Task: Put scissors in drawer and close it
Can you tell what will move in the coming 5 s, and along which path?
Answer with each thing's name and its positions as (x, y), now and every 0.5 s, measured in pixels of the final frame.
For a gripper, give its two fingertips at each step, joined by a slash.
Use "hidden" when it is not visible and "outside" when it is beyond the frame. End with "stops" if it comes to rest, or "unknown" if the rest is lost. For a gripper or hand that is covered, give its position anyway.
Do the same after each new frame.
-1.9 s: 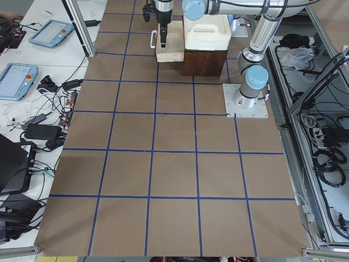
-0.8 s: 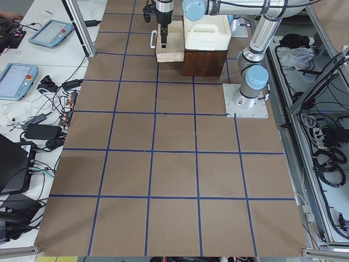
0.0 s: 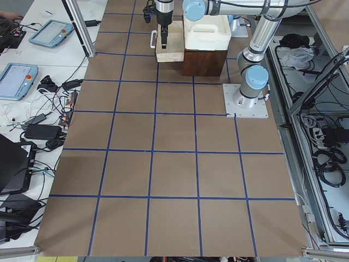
orange-handled scissors: hidden hidden hidden hidden hidden (168, 26) (169, 32) (170, 37) (172, 41) (173, 43) (173, 44)
right gripper: outside outside outside outside (163, 16)/(165, 16) (166, 24)/(169, 24) (167, 30)/(169, 30) (168, 35)/(170, 35) (169, 38)/(172, 38) (169, 38)/(173, 38) (168, 35)/(174, 35)

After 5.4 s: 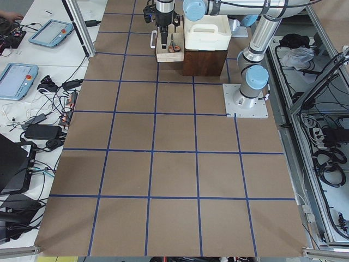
left gripper: (164, 49)/(164, 46) (163, 49)/(163, 47) (162, 49)/(162, 47) (160, 49)/(160, 47) (155, 49)/(155, 47) (148, 48)/(148, 46) (144, 49)/(144, 47) (144, 51)/(144, 49) (146, 53)/(146, 50) (148, 53)/(148, 51) (151, 53)/(151, 51)
right gripper: (166, 33)/(175, 33) (164, 24)/(172, 24) (161, 15)/(169, 15) outside outside outside outside outside outside outside outside

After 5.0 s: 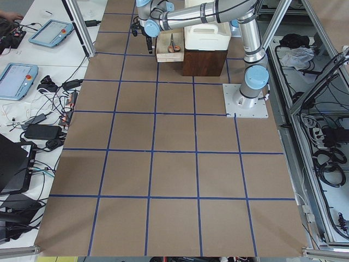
orange-handled scissors: (173, 45) (174, 45) (175, 45) (176, 45) (178, 45) (180, 45) (181, 45) (182, 45) (182, 45) hidden hidden
wooden drawer with white handle: (170, 41) (171, 41) (172, 41) (173, 41) (175, 41) (177, 41) (178, 41) (179, 41) (180, 41) (182, 41) (185, 41)
left gripper: (151, 54)/(151, 51) (151, 53)/(151, 51) (152, 52)/(152, 50) (153, 51)/(153, 49) (156, 51)/(156, 49) (159, 51)/(159, 48) (161, 50)/(161, 48) (160, 51)/(160, 49) (162, 51)/(162, 49) (165, 51)/(165, 49) (167, 51)/(167, 49)

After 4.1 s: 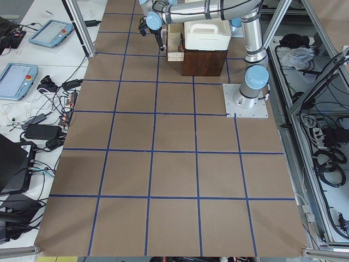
wooden drawer with white handle: (181, 41) (183, 41) (186, 41) (189, 41) (192, 41) (194, 41) stops
left gripper: (162, 51)/(162, 49) (165, 51)/(165, 49) (168, 51)/(168, 49) (171, 51)/(171, 49) (174, 51)/(174, 49) (176, 51)/(176, 48) (176, 50)/(176, 48) (176, 50)/(176, 48) (167, 48)/(167, 46) (157, 47)/(157, 45) (148, 45)/(148, 43)

